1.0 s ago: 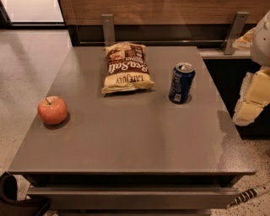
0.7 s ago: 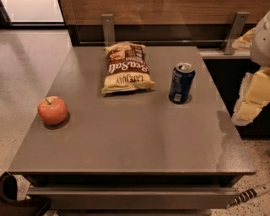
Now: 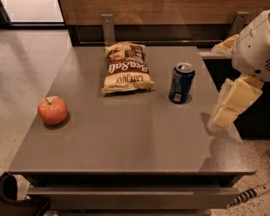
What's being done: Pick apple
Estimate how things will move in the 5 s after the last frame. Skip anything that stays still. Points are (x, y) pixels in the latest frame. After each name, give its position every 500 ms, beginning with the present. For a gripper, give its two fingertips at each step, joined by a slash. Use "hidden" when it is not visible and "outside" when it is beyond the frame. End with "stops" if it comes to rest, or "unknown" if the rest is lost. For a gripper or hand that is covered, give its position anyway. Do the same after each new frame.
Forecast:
red apple: (53, 111) (53, 111) (53, 111) (53, 111) (53, 111) (53, 111) (53, 111) (51, 111) (46, 114) (42, 116) (41, 116)
robot gripper: (213, 127)/(213, 50) (172, 141)/(179, 67) (129, 144)/(147, 80) (108, 139)/(132, 76) (90, 139)/(114, 80) (71, 140)/(94, 84) (56, 141)/(80, 86) (43, 141)/(65, 92) (32, 136)/(45, 103) (33, 130)/(37, 106) (32, 131)/(35, 106)

